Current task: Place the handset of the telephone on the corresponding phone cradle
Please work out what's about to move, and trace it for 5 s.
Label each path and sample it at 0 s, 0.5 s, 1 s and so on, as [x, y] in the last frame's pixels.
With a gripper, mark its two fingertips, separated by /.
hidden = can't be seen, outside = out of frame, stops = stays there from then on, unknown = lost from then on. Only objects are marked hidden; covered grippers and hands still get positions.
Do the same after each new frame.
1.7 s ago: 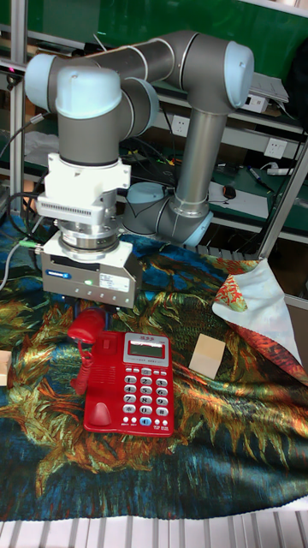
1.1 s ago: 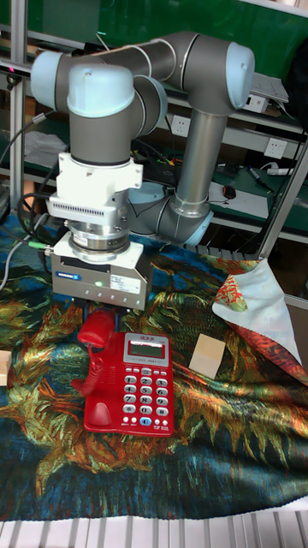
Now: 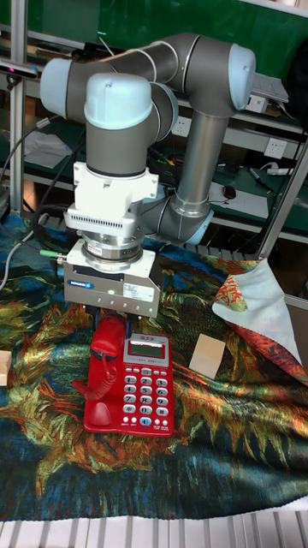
red telephone handset: [110, 333] [110, 338] [110, 343] [110, 348] [109, 354] [108, 360] [110, 373] [111, 387] [113, 398] stops
two-finger gripper: [96, 335]/[128, 339] [96, 339]/[127, 344] [95, 344]/[127, 348] [94, 349]/[126, 353] [93, 353]/[125, 357] [92, 358]/[125, 362] [94, 367]/[124, 370] [96, 376]/[124, 378] [98, 384]/[122, 385] [99, 386]/[116, 387] [100, 389]/[109, 389]

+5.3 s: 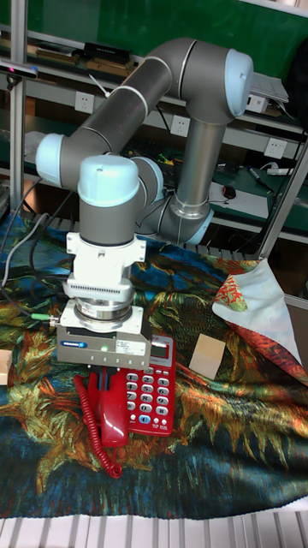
red telephone handset: [113, 398] [113, 398] [113, 398] [114, 398] [114, 398] [111, 399] [109, 400] [107, 399] stops
two-finger gripper: [100, 390]/[107, 390] [106, 391]/[113, 392] [98, 394]/[126, 395] [93, 396]/[134, 396] [91, 399]/[132, 399] [93, 401]/[127, 401] [94, 403]/[121, 403] [92, 402]/[119, 403] [85, 404]/[129, 403] [81, 403]/[134, 401] [78, 398]/[132, 396]

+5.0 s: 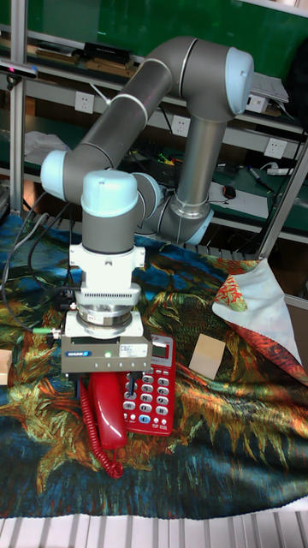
red telephone handset: [107, 401] [107, 401] [104, 400] [101, 398] [98, 397] [98, 396] [98, 396] [99, 393] [101, 389] [104, 385] [106, 382]
two-finger gripper: [78, 398]/[132, 396] [78, 389]/[131, 388] [79, 388]/[125, 388] [80, 388]/[119, 389] [81, 388]/[113, 390] [81, 387]/[112, 392] [80, 387]/[112, 394] [82, 385]/[113, 394] [85, 382]/[116, 391] [87, 379]/[118, 388] [90, 376]/[119, 386]

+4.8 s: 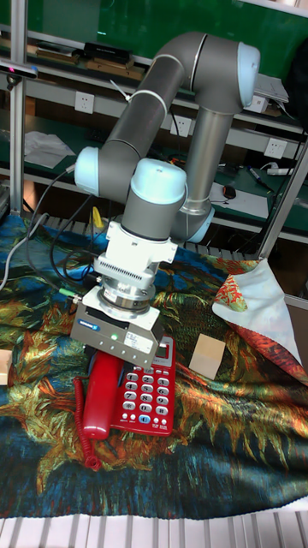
red telephone handset: [105, 383] [106, 381] [107, 379] [108, 378] [108, 377] [109, 377] [110, 375] [111, 373] stops
two-finger gripper: [89, 377]/[119, 386] [90, 375]/[120, 385] [91, 374]/[121, 383] [92, 373]/[122, 383] [93, 372]/[122, 382] [93, 372]/[123, 382] [94, 370]/[124, 379] [95, 367]/[125, 376] [96, 365]/[126, 374] stops

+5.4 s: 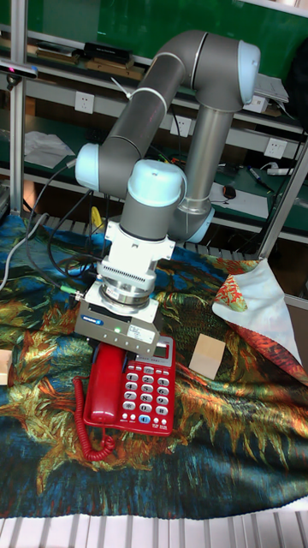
red telephone handset: [109, 372] [110, 373] [110, 374] [111, 374] [111, 374] [110, 375] [108, 375] [107, 376] [103, 378] [104, 382] [103, 382]
two-finger gripper: [93, 365]/[123, 373] [94, 366]/[124, 373] [95, 367]/[125, 373] [91, 367]/[128, 373] [85, 366]/[133, 373] [79, 368]/[129, 376] [74, 371]/[123, 379] [74, 372]/[122, 382] [79, 373]/[116, 381] [86, 372]/[119, 381] [87, 371]/[118, 380]

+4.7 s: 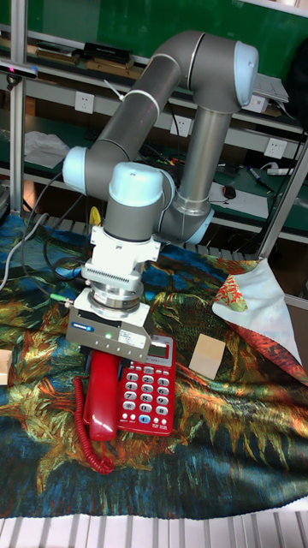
red telephone handset: [104, 383] [103, 380] [104, 379] [107, 377] [109, 374] [111, 372] [110, 371] [111, 372] stops
two-finger gripper: [87, 372]/[119, 381] [87, 370]/[118, 379] [90, 368]/[119, 379] [92, 366]/[122, 376] [95, 363]/[124, 373] [97, 361]/[127, 370] [96, 360]/[125, 370] [96, 361]/[128, 371] [97, 363]/[131, 372] [96, 364]/[130, 373] [94, 365]/[128, 374]

